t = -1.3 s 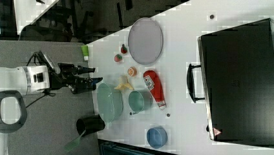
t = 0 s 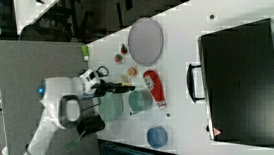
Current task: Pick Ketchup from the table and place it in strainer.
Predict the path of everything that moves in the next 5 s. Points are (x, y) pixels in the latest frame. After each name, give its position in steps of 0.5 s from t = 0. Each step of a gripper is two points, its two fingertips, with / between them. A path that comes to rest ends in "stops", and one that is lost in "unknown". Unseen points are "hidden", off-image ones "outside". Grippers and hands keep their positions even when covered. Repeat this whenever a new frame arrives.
red ketchup bottle: (155, 88) (155, 88) (155, 88) (153, 88) (139, 87) (125, 86) (113, 90) (102, 98) (102, 101) (102, 104) (105, 103)
black two-finger gripper: (132, 87)/(135, 88) (141, 87)/(144, 88) (150, 87)/(153, 89) (155, 87)/(159, 89) (141, 86)/(145, 88) (127, 85)/(130, 86) (114, 90)/(118, 91) (102, 99)/(106, 100) (102, 103)/(106, 103) (102, 105)/(105, 106) (100, 97)/(105, 98)

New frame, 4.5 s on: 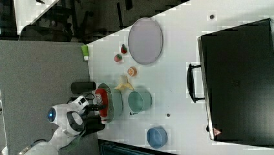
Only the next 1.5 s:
red ketchup bottle: (102, 104) (105, 103) (107, 102) (108, 102)
black two-finger gripper: (102, 106)/(105, 107) (100, 97)/(105, 99) (98, 89)/(105, 91) (96, 84)/(105, 86)

